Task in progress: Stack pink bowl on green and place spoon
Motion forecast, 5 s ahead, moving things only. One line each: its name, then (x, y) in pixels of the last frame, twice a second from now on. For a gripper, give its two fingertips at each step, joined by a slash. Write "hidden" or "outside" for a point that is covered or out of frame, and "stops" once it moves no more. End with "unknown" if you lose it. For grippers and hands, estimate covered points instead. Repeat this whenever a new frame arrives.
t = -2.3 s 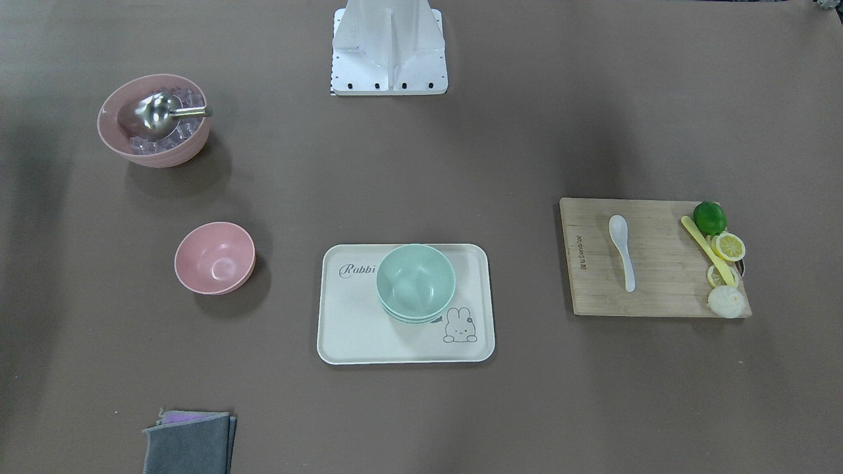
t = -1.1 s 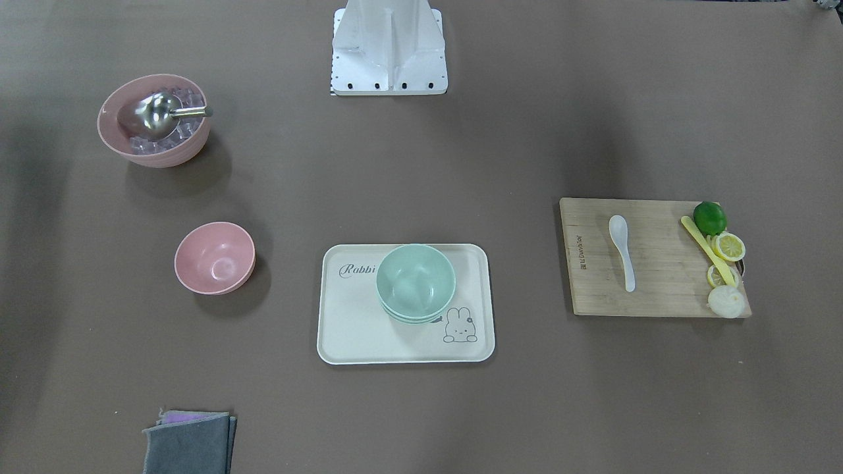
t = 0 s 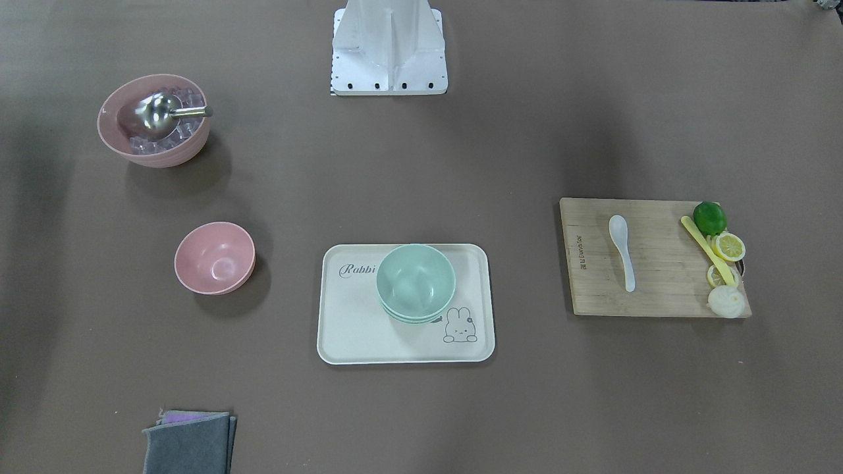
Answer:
small pink bowl: (215, 258) (215, 258) (215, 258) (215, 258) (215, 258) (215, 258) (215, 258) (215, 257) (215, 256) (222, 259) (230, 265)
robot's left gripper: outside outside outside outside outside outside (841, 251)/(792, 246) (787, 265)/(739, 261) (743, 271)/(696, 267) (710, 282)/(663, 279) (660, 282)/(616, 283)
robot's right gripper: outside outside outside outside (75, 248)/(22, 250) (181, 259)/(134, 261) (206, 264)/(161, 264) (204, 263)/(172, 263) (189, 261)/(187, 261) (189, 264)/(187, 264) (200, 271)/(198, 271)

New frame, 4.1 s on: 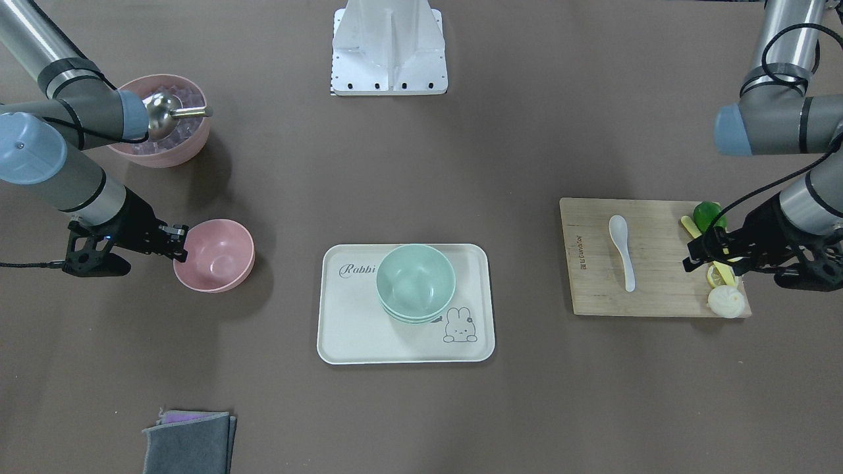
small pink bowl: (215, 255) (224, 261) (232, 266) (241, 270) (246, 270) (251, 270) (256, 270) (285, 272) (341, 275) (397, 279) (419, 279)
white spoon: (622, 250) (622, 250) (622, 250) (622, 250) (622, 250) (622, 250) (626, 245) (629, 237) (628, 229) (627, 220) (628, 220)
robot's left gripper: (733, 272)/(686, 268) (700, 285)/(653, 282) (656, 281)/(612, 282) (649, 275)/(613, 277) (637, 267)/(615, 268) (631, 265)/(612, 265) (630, 260)/(619, 261) (631, 247)/(623, 247) (630, 232)/(621, 232) stops
robot's right gripper: (188, 261)/(186, 261) (192, 265)/(190, 266) (201, 272)/(199, 272) (211, 275)/(209, 275) (216, 275)/(214, 275) (222, 275)/(221, 275) (225, 275)/(223, 275) (236, 271)/(233, 272) (304, 288)/(302, 288) (376, 292)/(373, 292) (390, 282)/(388, 282)

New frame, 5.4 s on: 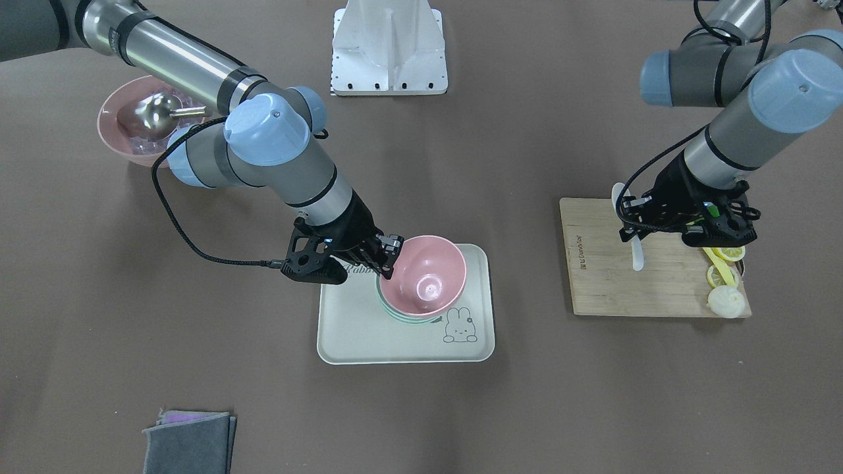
white spoon: (628, 222) (624, 224) (620, 226) (603, 231) (524, 248) (465, 263) (431, 277) (429, 282) stops
robot's left gripper: (631, 239)/(623, 238) (632, 241)/(623, 241) (631, 241)/(622, 241) (611, 246)/(602, 246) (527, 269)/(517, 268) (458, 291)/(448, 289) (428, 285)/(418, 282) (436, 286)/(397, 274) (533, 285)/(480, 273) (735, 275)/(675, 264) outside/(824, 229)
robot's right gripper: (392, 281)/(390, 281) (396, 281)/(387, 280) (406, 277)/(372, 275) (392, 279)/(344, 276) (292, 287)/(246, 288) (185, 296)/(139, 300) (122, 297)/(78, 302) (82, 297)/(37, 302) outside outside outside

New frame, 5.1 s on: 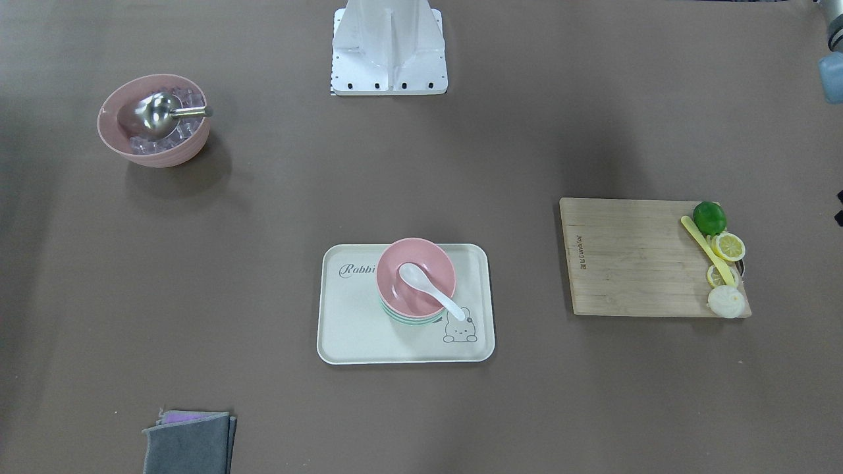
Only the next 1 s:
robot's left gripper: outside/(841, 223) outside outside

